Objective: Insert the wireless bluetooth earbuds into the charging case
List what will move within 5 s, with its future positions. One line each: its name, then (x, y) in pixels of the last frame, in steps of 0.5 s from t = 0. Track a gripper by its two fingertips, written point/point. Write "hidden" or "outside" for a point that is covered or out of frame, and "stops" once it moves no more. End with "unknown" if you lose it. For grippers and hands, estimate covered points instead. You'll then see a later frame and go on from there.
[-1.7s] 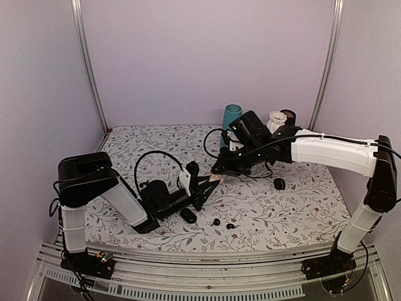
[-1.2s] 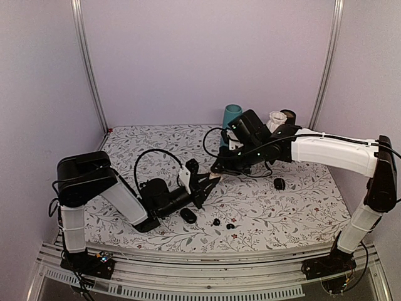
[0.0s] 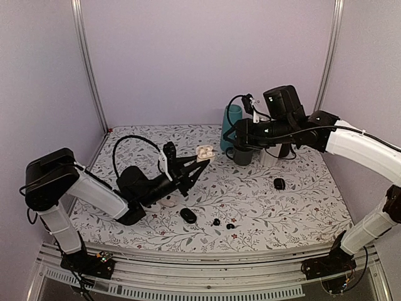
cream earbud charging case: (206, 154) (204, 150) (202, 147) (203, 146) (203, 146) (204, 149) (204, 151) (205, 149) (208, 150) (209, 152) (210, 153)
robot's left gripper: (202, 157)/(206, 161) (201, 155)/(202, 160) (200, 149)/(199, 154) (199, 144)/(198, 147) (200, 148)/(199, 152) (201, 150)/(200, 154) (201, 153)/(199, 157) (202, 151)/(201, 155) (205, 152)/(205, 156) stops
robot's right gripper: (223, 137)/(234, 140) (214, 133)/(222, 131) (208, 140)/(213, 135) (208, 140)/(213, 134) (220, 126)/(227, 119) (208, 142)/(215, 132) (209, 140)/(217, 132) (209, 127)/(217, 120) (213, 128)/(215, 125) (206, 144)/(208, 142) (204, 145)/(206, 142)

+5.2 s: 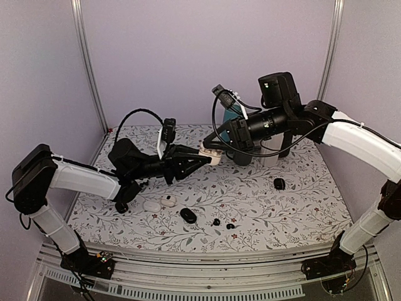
cream earbud charging case: (211, 154) (211, 153) (211, 152) (211, 150) (211, 150) (211, 149) (211, 146) (211, 146) (210, 146) (210, 143) (209, 142)
robot's left gripper: (207, 155)/(206, 159) (207, 154)/(207, 158) (208, 153)/(207, 157) (207, 152)/(206, 156) (206, 153)/(206, 157) (207, 151)/(206, 155) (207, 147)/(207, 151) (207, 146)/(207, 149) (207, 146)/(207, 149) (207, 143)/(207, 146) (208, 142)/(207, 144)
robot's right gripper: (205, 144)/(206, 142) (205, 146)/(207, 143) (205, 148)/(208, 145) (208, 136)/(211, 133) (220, 122)/(226, 121) (225, 128)/(231, 131) (217, 140)/(217, 143) (220, 135)/(217, 135) (216, 142)/(219, 138) (214, 142)/(216, 138) (213, 142)/(214, 140)

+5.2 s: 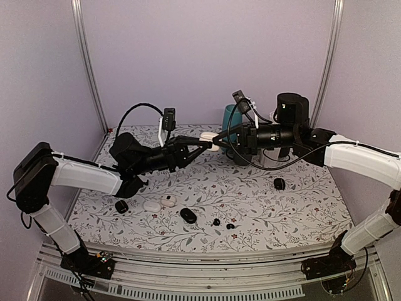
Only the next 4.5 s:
cream earbud charging case: (209, 142) (208, 143) (219, 149) (234, 157) (250, 176) (251, 189) (247, 190) (251, 188) (259, 185) (260, 185)
robot's left gripper: (207, 142)/(207, 144) (207, 139)/(207, 144) (199, 143)/(202, 152) (180, 140)/(189, 146) (160, 142)/(176, 141) (151, 150)/(167, 148) (150, 148)/(166, 148) (151, 149)/(167, 149) (153, 149)/(169, 150) (155, 149)/(171, 149)
robot's right gripper: (213, 141)/(214, 140) (212, 142)/(213, 141) (222, 147)/(224, 147) (238, 155)/(240, 155) (252, 172)/(255, 174) (252, 186)/(255, 188) (248, 186)/(251, 188) (251, 185)/(254, 187) (258, 180)/(267, 185) (261, 165)/(276, 172)

